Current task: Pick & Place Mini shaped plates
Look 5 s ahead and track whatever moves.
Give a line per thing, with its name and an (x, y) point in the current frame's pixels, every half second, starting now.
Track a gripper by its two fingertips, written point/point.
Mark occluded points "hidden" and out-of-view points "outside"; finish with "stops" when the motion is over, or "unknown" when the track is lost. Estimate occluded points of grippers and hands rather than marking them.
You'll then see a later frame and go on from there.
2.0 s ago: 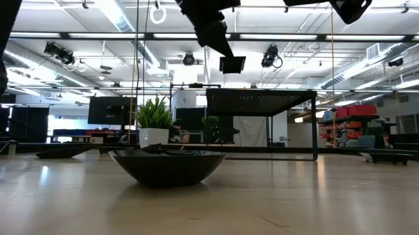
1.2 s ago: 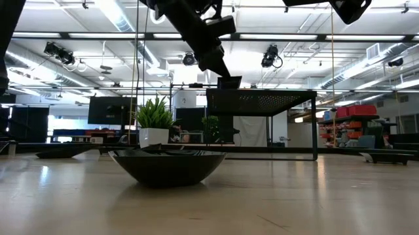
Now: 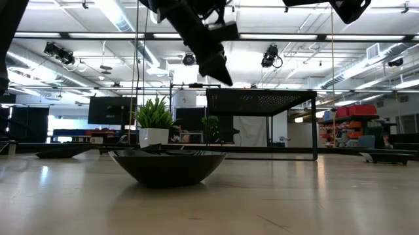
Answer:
teardrop black mini plate: (63, 153) (63, 153) (63, 153) (63, 153) (63, 153) (63, 153) (65, 152) (71, 148) (80, 131) (130, 57) hidden
robot's left gripper: (231, 80)/(232, 84) (206, 17)/(205, 16) (90, 4)/(80, 1) outside (23, 112)/(14, 116) (71, 141)/(73, 146) (77, 151)/(79, 156) (75, 156)/(75, 156) (84, 139)/(84, 139) (140, 66)/(140, 65) outside
robot's right gripper: outside/(286, 0) (285, 0)/(285, 1) (279, 0)/(279, 2) (272, 4)/(272, 5) (265, 11)/(265, 12) (265, 11)/(265, 12) (265, 11)/(265, 12) (265, 11)/(265, 12) (265, 11)/(265, 12) (266, 11)/(266, 12) outside

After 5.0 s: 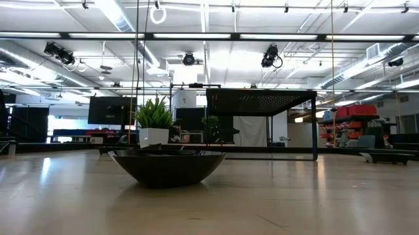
teardrop black mini plate: hidden (168, 1) (175, 1) (182, 1) (185, 2) (187, 3) hidden hidden hidden hidden hidden

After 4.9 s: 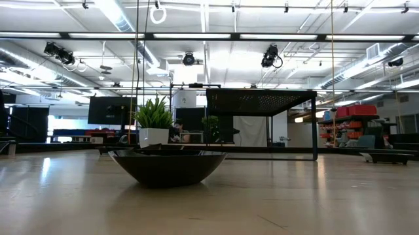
teardrop black mini plate: hidden (226, 9) (254, 17) (256, 57) hidden hidden hidden hidden hidden hidden hidden
robot's left gripper: outside (189, 9)/(174, 4) (185, 58)/(175, 54) (189, 56)/(181, 52) (199, 53)/(194, 49) stops
robot's right gripper: outside outside (258, 21)/(256, 17) (254, 60)/(253, 58) (256, 89)/(253, 85) (257, 89)/(253, 85) (256, 89)/(253, 86) (257, 91)/(253, 87) (258, 89)/(254, 88) (259, 89)/(256, 89) (250, 75)/(250, 75)

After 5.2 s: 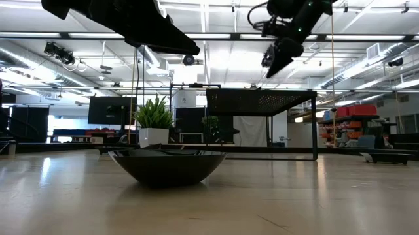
robot's left gripper: (200, 51)/(195, 47) (202, 48)/(198, 42) (202, 48)/(198, 42) (203, 47)/(199, 42) (204, 46)/(200, 41) (204, 46)/(200, 41) (204, 46)/(200, 41) (204, 46)/(200, 41) (204, 46)/(200, 41) (202, 43)/(197, 37) (202, 43)/(197, 37)
robot's right gripper: (266, 78)/(266, 78) (254, 86)/(254, 86) (259, 87)/(259, 87) (247, 81)/(247, 81) (244, 94)/(244, 94) (248, 97)/(248, 97) (247, 95)/(247, 96) (244, 101)/(244, 101) (248, 100)/(248, 100) (253, 92)/(253, 92) (251, 80)/(251, 80)

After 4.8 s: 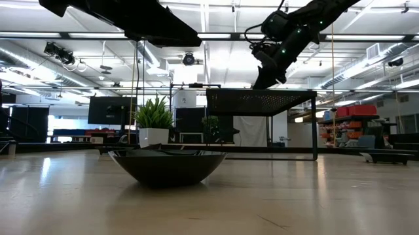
robot's left gripper: (202, 43)/(197, 37) (197, 44)/(195, 39) outside outside (166, 0)/outside (167, 5)/outside (167, 5)/outside outside outside outside (215, 2)/(201, 13)
robot's right gripper: (252, 94)/(252, 94) (248, 45)/(248, 46) outside outside outside outside outside outside (286, 4)/(285, 3) (268, 23)/(266, 22) (268, 21)/(266, 20)

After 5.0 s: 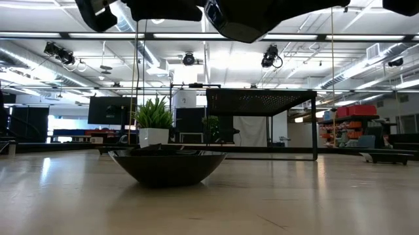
hexagonal black mini plate: (240, 18) (225, 36) (227, 69) (227, 84) (228, 90) hidden hidden hidden hidden hidden hidden
robot's left gripper: (215, 2)/(201, 13) (157, 3)/(144, 4) (151, 44)/(146, 46) (165, 41)/(163, 41) (169, 37)/(167, 37) (170, 37)/(167, 37) (170, 35)/(168, 35) (171, 33)/(169, 33) (171, 34)/(169, 33) (171, 33)/(169, 33) (172, 29)/(170, 27)
robot's right gripper: (268, 21)/(266, 20) (239, 42)/(239, 41) (236, 71)/(236, 71) (237, 87)/(236, 86) (237, 94)/(236, 93) (237, 96)/(235, 95) (237, 95)/(234, 91) (237, 96)/(234, 92) (240, 85)/(236, 81) (240, 91)/(240, 91) (241, 96)/(241, 96)

